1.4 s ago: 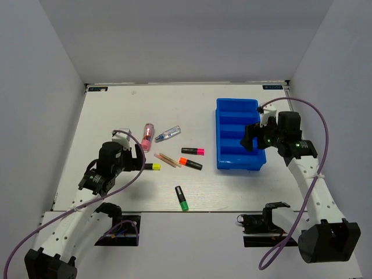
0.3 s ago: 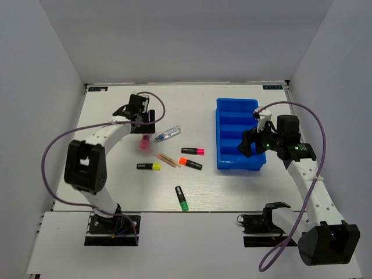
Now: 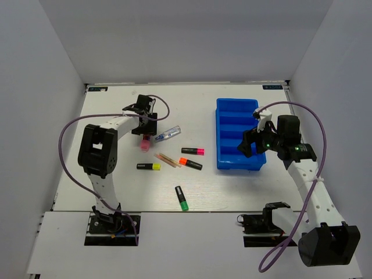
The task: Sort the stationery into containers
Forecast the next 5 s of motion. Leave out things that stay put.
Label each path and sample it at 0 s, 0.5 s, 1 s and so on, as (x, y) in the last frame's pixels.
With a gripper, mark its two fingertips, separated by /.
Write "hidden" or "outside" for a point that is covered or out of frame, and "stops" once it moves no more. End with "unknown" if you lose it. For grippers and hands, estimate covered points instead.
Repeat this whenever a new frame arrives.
pink-capped tube bottle: (147, 137) (172, 121) (197, 105) (216, 98) (229, 97) (232, 98) (231, 99) (229, 102) (232, 107) (234, 110) (234, 110)
robot's left gripper: (140, 134)/(152, 135) (140, 135)/(149, 136) (176, 93)/(185, 90) (215, 100)/(221, 102) (232, 88)/(237, 97) (229, 93)/(235, 101) (229, 91)/(236, 98) (228, 88)/(238, 97) (226, 89)/(232, 95) (165, 93)/(174, 91) (174, 122)/(181, 126)
robot's right gripper: (238, 147)/(253, 139) (241, 145)/(250, 140) (250, 140)/(250, 140) (251, 139)/(252, 139) (252, 141)/(254, 140) (254, 141)/(256, 141) (253, 141)/(256, 141) (253, 142)/(256, 141) (245, 144)/(261, 139) (238, 149)/(247, 145) (235, 152)/(244, 147)

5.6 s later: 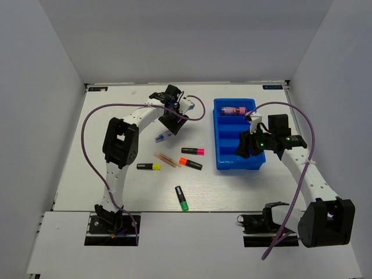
clear bottle with blue tip: (168, 134) (172, 130) (181, 122) (222, 113) (233, 112) (233, 114) (233, 125) (233, 124) hidden hidden (233, 124)
robot's left gripper: (169, 127)/(176, 134) (168, 132)/(172, 136) (181, 120)/(185, 124) (227, 107)/(230, 111) (235, 112)/(239, 116) (235, 112)/(239, 116) (231, 112)/(239, 121) (224, 107)/(225, 107) (123, 161)/(138, 155) (124, 173)/(137, 167) (124, 171)/(137, 164)
robot's right gripper: (235, 152)/(244, 147) (235, 153)/(245, 147) (238, 151)/(244, 147) (246, 146)/(246, 146) (248, 145)/(248, 145) (247, 145)/(247, 145) (244, 147)/(250, 144) (236, 156)/(244, 146) (199, 145)/(203, 132) (191, 148)/(196, 137) (190, 154)/(194, 143)

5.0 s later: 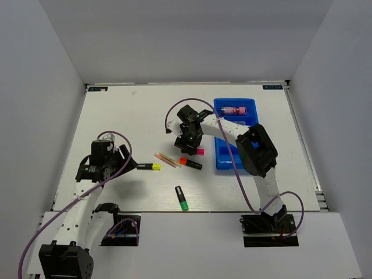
black highlighter with pink cap: (192, 151) (192, 151) (194, 152) (197, 141) (226, 130) (242, 137) (238, 138) (236, 141) stops
black highlighter with yellow cap: (148, 167) (148, 167) (148, 167) (148, 167) (148, 167) (148, 167) (148, 167) (148, 167) (148, 167) (147, 167) (174, 138)
robot's left gripper: (124, 171)/(137, 164) (124, 171)/(137, 165) (124, 171)/(137, 164) (125, 171)/(137, 165) (127, 170)/(139, 164) (129, 171)/(141, 165) (133, 171)/(144, 164) (139, 168)/(150, 161) (144, 170)/(151, 160) (147, 170)/(150, 165) (162, 144)/(168, 143)
robot's right gripper: (190, 154)/(194, 144) (192, 155)/(194, 149) (193, 154)/(194, 150) (191, 143)/(192, 138) (229, 131)/(231, 126) (242, 139)/(243, 133) (239, 141)/(239, 127) (237, 129)/(237, 129) (229, 148)/(235, 137) (229, 152)/(235, 140) (234, 147)/(235, 146)

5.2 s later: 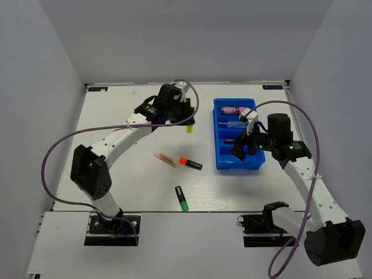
black highlighter with yellow cap: (191, 120) (226, 120) (236, 129) (235, 136) (234, 144) hidden hidden hidden hidden (234, 144) (234, 144)
robot's left gripper: (189, 122)/(195, 122) (227, 126)/(229, 130) (239, 129)/(240, 134) (237, 120)/(241, 131) (194, 109)/(195, 109) (130, 179)/(146, 174) (125, 188)/(140, 182) (128, 189)/(143, 184) (135, 190)/(149, 186) (151, 190)/(163, 190) (157, 189)/(170, 190)
robot's right gripper: (229, 150)/(239, 139) (237, 144)/(241, 140) (236, 146)/(243, 141) (234, 149)/(244, 140) (229, 155)/(239, 142) (195, 163)/(201, 152) (188, 166)/(193, 154) (187, 163)/(189, 159) (190, 160)/(192, 155) (211, 133)/(213, 128) (236, 138)/(237, 132)

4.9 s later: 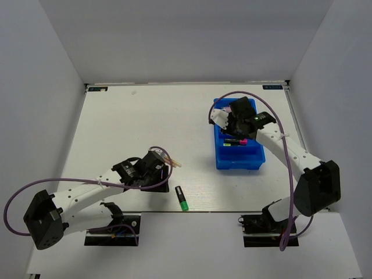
black highlighter with green cap: (181, 198) (181, 198) (181, 198) (181, 198) (184, 194) (202, 164) (213, 127) (236, 121) (235, 125) (233, 132) (229, 138)
robot's left gripper: (156, 189)/(168, 190) (159, 190)/(173, 191) (162, 191)/(176, 193) (170, 192)/(184, 194) (176, 195)/(184, 194) (193, 174)/(198, 175) (215, 124)/(218, 127) (240, 118)/(242, 121) (239, 122)/(241, 125) (236, 125)/(240, 130) (232, 122)/(232, 122)
robot's right gripper: (236, 134)/(238, 129) (236, 140)/(236, 135) (235, 144)/(235, 127) (234, 126)/(234, 126) (233, 134)/(235, 132) (235, 139)/(240, 134) (242, 140)/(242, 140) (243, 142)/(243, 142) (242, 142)/(243, 142) (241, 143)/(244, 140) (239, 146)/(239, 146)

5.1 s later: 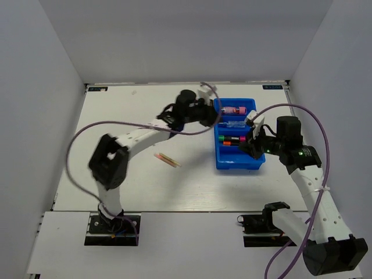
slim pale yellow pen: (170, 160) (170, 160) (170, 160) (170, 160) (170, 160) (170, 160) (172, 157) (187, 137) hidden hidden (237, 155)
robot's left gripper: (222, 119)/(222, 119) (126, 162)/(144, 159) (105, 167)/(123, 160) (106, 168)/(124, 160) (107, 168)/(125, 160) (107, 168)/(125, 160) (107, 168)/(125, 160) (131, 167)/(141, 163) (153, 162)/(165, 156) (160, 167)/(173, 158) (162, 167)/(173, 159)
robot's right gripper: (238, 147)/(238, 146) (193, 158)/(198, 150) (165, 151)/(167, 148) (166, 155)/(169, 152) (166, 158)/(169, 154) (166, 160)/(168, 156) (168, 157)/(168, 157) (181, 135)/(181, 135) (227, 154)/(227, 154) (237, 149)/(237, 149) (236, 154)/(236, 141)

